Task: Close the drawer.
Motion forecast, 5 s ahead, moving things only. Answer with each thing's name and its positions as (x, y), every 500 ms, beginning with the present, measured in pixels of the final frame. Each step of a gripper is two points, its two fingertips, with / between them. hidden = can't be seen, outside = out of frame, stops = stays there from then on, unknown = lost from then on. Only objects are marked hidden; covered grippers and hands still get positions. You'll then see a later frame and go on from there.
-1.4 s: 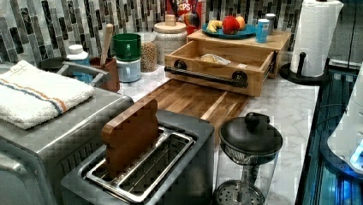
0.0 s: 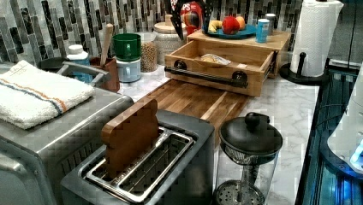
wooden drawer with black handle: (220, 67) (220, 67) (220, 67) (220, 67) (222, 65) (225, 62) (228, 59) (232, 56) (235, 53) stops
black robot gripper: (182, 40)/(206, 31) (185, 53)/(191, 51) (180, 72)/(183, 71) (192, 88)/(195, 87) (200, 87)/(203, 86) (208, 82)/(210, 81) (213, 77)/(216, 76) (217, 73)/(219, 72) (221, 68)/(223, 67) (222, 67)/(223, 65) (218, 68)/(221, 67)

